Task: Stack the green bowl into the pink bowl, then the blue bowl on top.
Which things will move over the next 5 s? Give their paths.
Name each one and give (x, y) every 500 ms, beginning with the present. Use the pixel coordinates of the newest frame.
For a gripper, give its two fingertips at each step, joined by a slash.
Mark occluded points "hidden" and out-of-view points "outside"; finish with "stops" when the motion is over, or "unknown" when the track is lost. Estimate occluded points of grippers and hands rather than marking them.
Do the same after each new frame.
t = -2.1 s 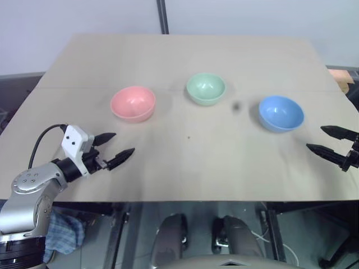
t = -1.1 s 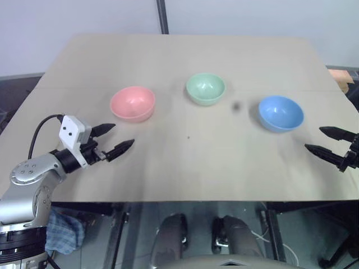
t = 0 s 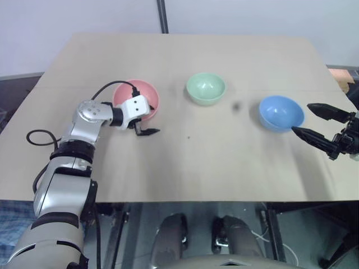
pink bowl: (136, 101) (152, 101) (172, 108) (195, 120) (200, 129) (202, 138) stops
left gripper: (154, 109)/(160, 130) (159, 116)/(161, 123) (173, 123)/(175, 127) (192, 136)/(190, 144) (199, 140)/(189, 158) (195, 125)/(186, 150) (156, 87)/(165, 113) (169, 84)/(176, 108) (194, 86)/(195, 110) (199, 90)/(199, 109) (202, 96)/(202, 106)
right gripper: (307, 105)/(291, 128) (306, 110)/(290, 132) (306, 109)/(291, 131) (307, 108)/(292, 130) (307, 107)/(292, 129) (304, 107)/(289, 129) (297, 106)/(283, 128) (290, 105)/(278, 128) (307, 117)/(291, 139) (321, 118)/(301, 139) (326, 120)/(305, 141)

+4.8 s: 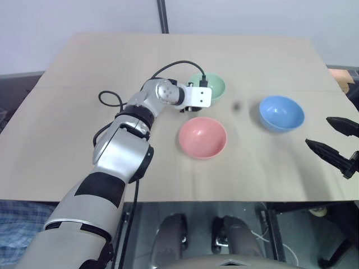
green bowl: (206, 89) (202, 81) (238, 82) (215, 123) (205, 135) (201, 136) stops
blue bowl: (281, 114) (281, 114) (281, 114) (281, 114) (281, 114) (278, 113) (277, 113) (265, 108) (246, 100) (220, 111) (208, 129)
left gripper: (202, 94)/(202, 108) (202, 98)/(202, 103) (221, 101)/(221, 106) (196, 136)/(194, 140) (206, 128)/(185, 146) (177, 101)/(170, 127) (130, 100)/(137, 125) (119, 101)/(129, 126) (121, 104)/(131, 128) (129, 104)/(137, 129) (137, 104)/(143, 129)
right gripper: (326, 118)/(305, 140) (325, 122)/(305, 143) (326, 122)/(306, 143) (326, 120)/(306, 142) (326, 119)/(305, 140) (310, 113)/(292, 134) (284, 113)/(270, 131) (262, 116)/(252, 131) (245, 112)/(235, 124) (219, 127)/(214, 136) (213, 132)/(215, 155)

